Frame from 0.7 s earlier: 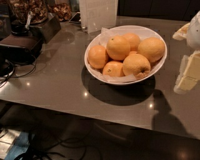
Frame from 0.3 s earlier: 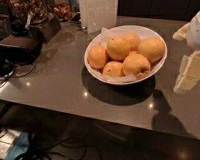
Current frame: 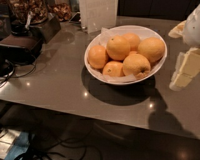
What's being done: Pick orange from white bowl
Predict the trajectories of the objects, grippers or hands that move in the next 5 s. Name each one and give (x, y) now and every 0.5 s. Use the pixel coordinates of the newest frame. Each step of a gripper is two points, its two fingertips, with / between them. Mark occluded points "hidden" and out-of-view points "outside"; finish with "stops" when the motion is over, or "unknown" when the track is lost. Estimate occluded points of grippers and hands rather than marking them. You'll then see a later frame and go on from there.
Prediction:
robot gripper with cream fingers: (174, 88)/(170, 35) (153, 74)/(148, 28) (134, 66)/(127, 27) (119, 63)/(110, 32) (115, 63)/(108, 35) (115, 63)/(109, 38) (117, 64)/(112, 38) (120, 65)/(114, 38) (118, 63)/(115, 40) (117, 60)/(116, 43) (116, 60)/(116, 42)

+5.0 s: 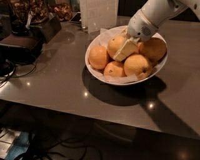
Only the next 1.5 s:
orange: (119, 48) (120, 48) (125, 44) (130, 40)
robot gripper with cream fingers: (116, 60)/(116, 42) (117, 59)/(117, 42) (121, 57)/(121, 36) (125, 54)/(126, 30)

